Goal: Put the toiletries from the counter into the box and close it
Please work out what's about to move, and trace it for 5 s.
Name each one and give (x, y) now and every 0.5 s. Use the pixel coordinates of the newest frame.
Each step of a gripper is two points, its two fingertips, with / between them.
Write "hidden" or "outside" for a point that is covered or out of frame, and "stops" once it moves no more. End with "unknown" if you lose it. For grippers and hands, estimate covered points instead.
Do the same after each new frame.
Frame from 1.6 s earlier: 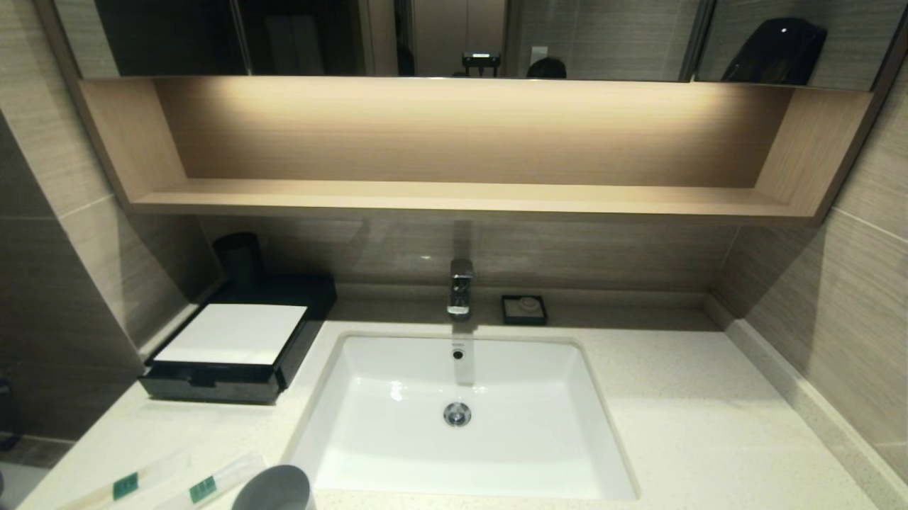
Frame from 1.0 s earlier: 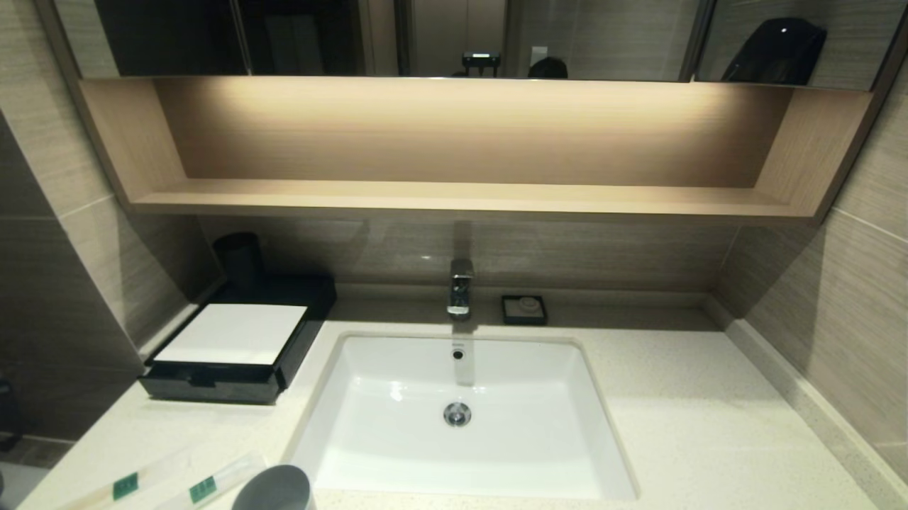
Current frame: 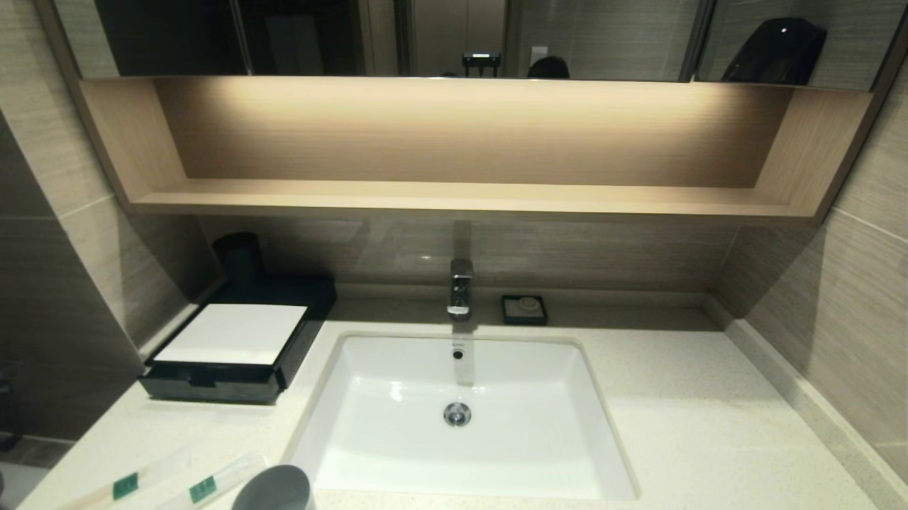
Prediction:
robot's left gripper: outside outside outside outside outside outside (52, 416)/(55, 417) (136, 428)/(138, 428) (198, 446)/(200, 446) (219, 462)/(221, 462) (202, 466)/(240, 482)

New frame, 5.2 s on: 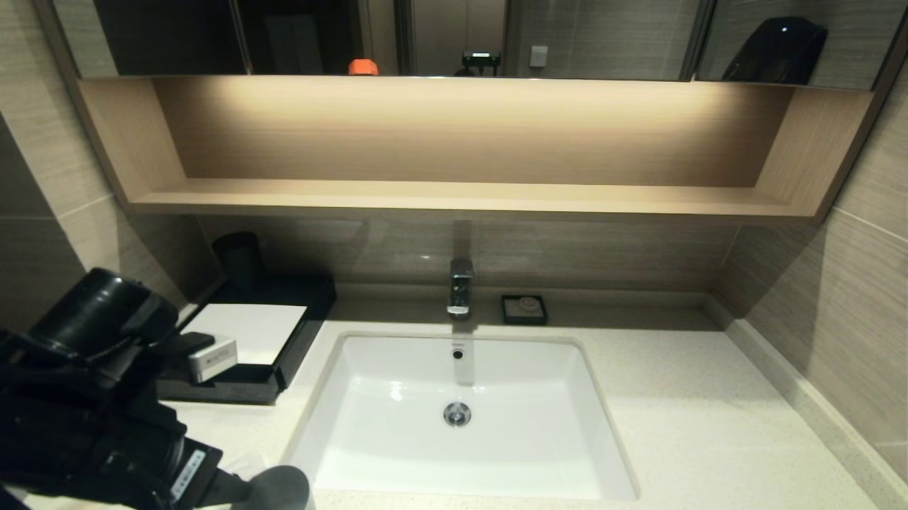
gray cup: (277, 501) (277, 501) (277, 501) (277, 501) (277, 501) (271, 505) (264, 508) (250, 497) (208, 445) (167, 408) (153, 386)
robot's left gripper: (196, 469)/(247, 490) (190, 477)/(256, 508) (192, 483)/outside (192, 496)/outside (194, 500)/outside outside outside (211, 500)/(213, 501) (156, 441)/(159, 442) (121, 407)/(124, 407) (106, 396)/(108, 395)

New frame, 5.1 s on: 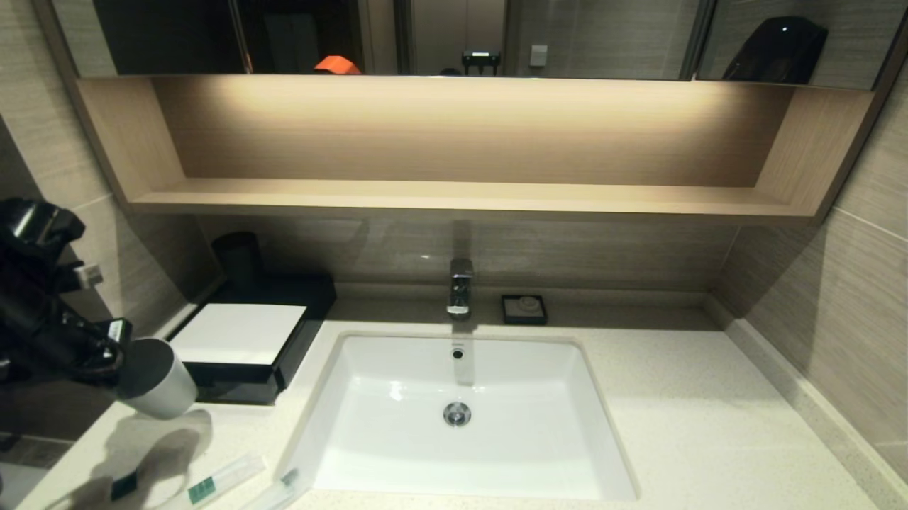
gray cup: (152, 378) (168, 341) (170, 367) (172, 398) (174, 409) (176, 416) stops
robot's left gripper: (109, 386)/(112, 385) (132, 348)/(135, 348) (129, 375)/(131, 374) (133, 403)/(135, 402) (135, 413)/(137, 412) (138, 418)/(141, 417) (115, 431)/(166, 412) (88, 410)/(169, 380) (54, 419)/(137, 392) (91, 453)/(94, 452) (106, 488)/(109, 487)

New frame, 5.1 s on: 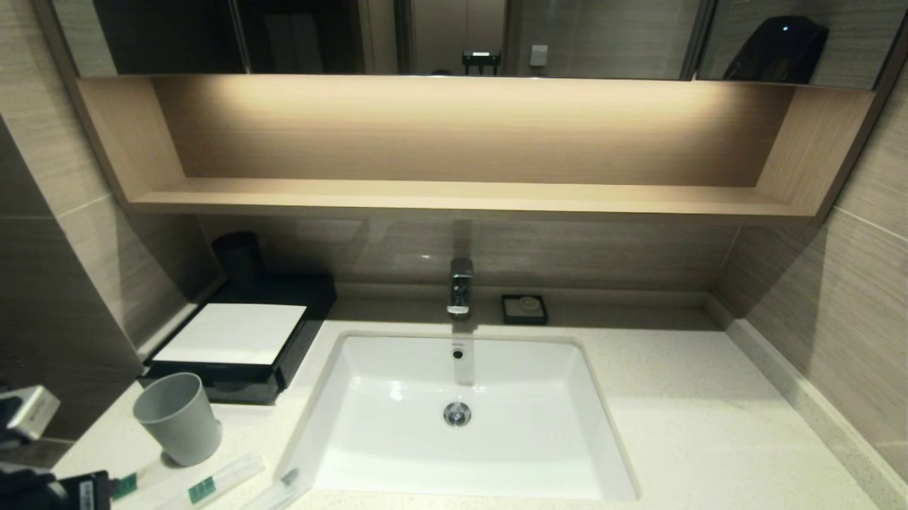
robot's left gripper: (110, 491)/(112, 490) (126, 495)/(128, 494) (141, 492)/(143, 491) (119, 505)/(174, 493) (114, 492)/(189, 478) (123, 484)/(203, 470) (135, 484)/(215, 472) (142, 473)/(220, 461) (147, 475)/(224, 463) (149, 471)/(225, 459) (152, 463)/(227, 451)

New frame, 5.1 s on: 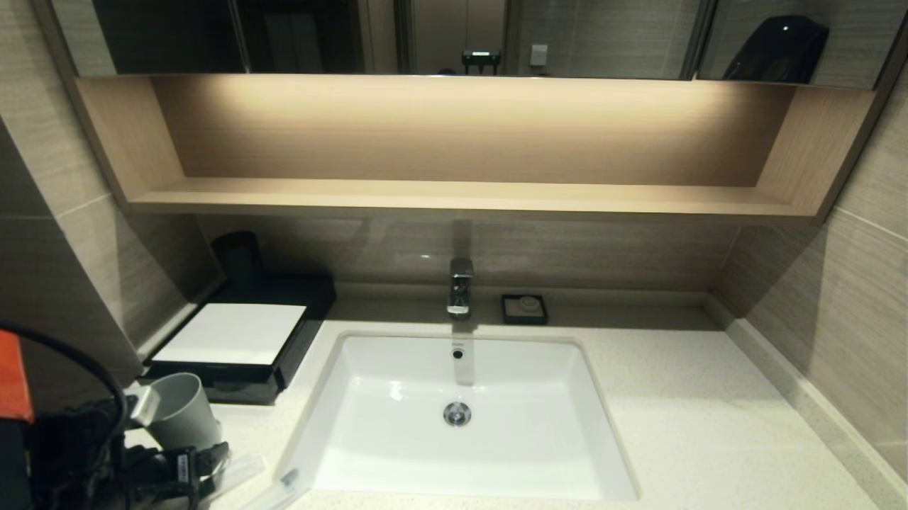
gray cup: (177, 418) (177, 418) (177, 418) (177, 418) (177, 418) (177, 418) (177, 417) (175, 415) (161, 401) (135, 376) (110, 351)
robot's left gripper: (152, 463)/(227, 452) (156, 454)/(229, 443) (158, 460)/(231, 449) (158, 461)/(232, 450) (156, 453)/(229, 442) (156, 451)/(230, 440) (169, 449)/(218, 442) (171, 449)/(215, 443) (165, 436)/(210, 429) (152, 416)/(198, 409) (119, 389)/(168, 380)

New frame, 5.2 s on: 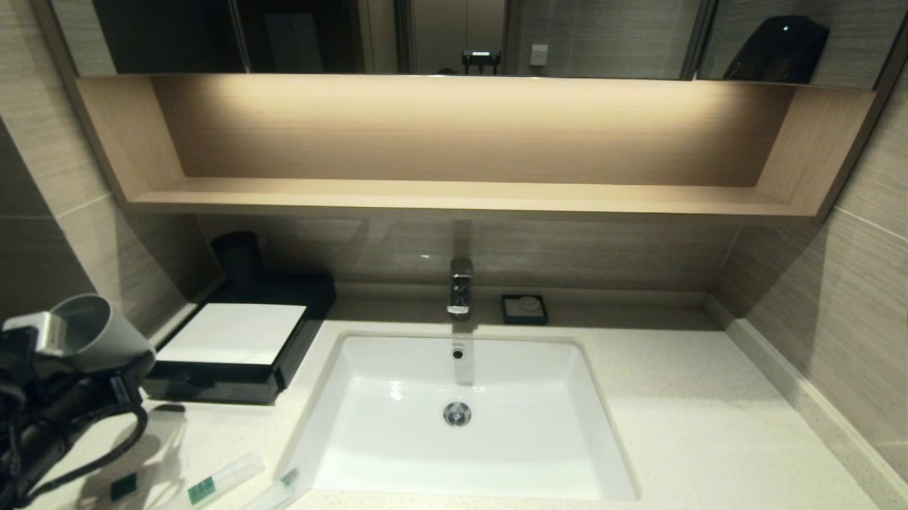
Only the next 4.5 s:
gray cup: (99, 341) (87, 308) (131, 303) (169, 297) (184, 296) (196, 291) (215, 291) (229, 292) stops
robot's left gripper: (99, 372)/(150, 362) (75, 339)/(128, 329) (131, 338)/(180, 332) (165, 330)/(210, 326) (181, 325)/(223, 321) (191, 322)/(231, 318) (207, 322)/(245, 319) (220, 320)/(256, 318) stops

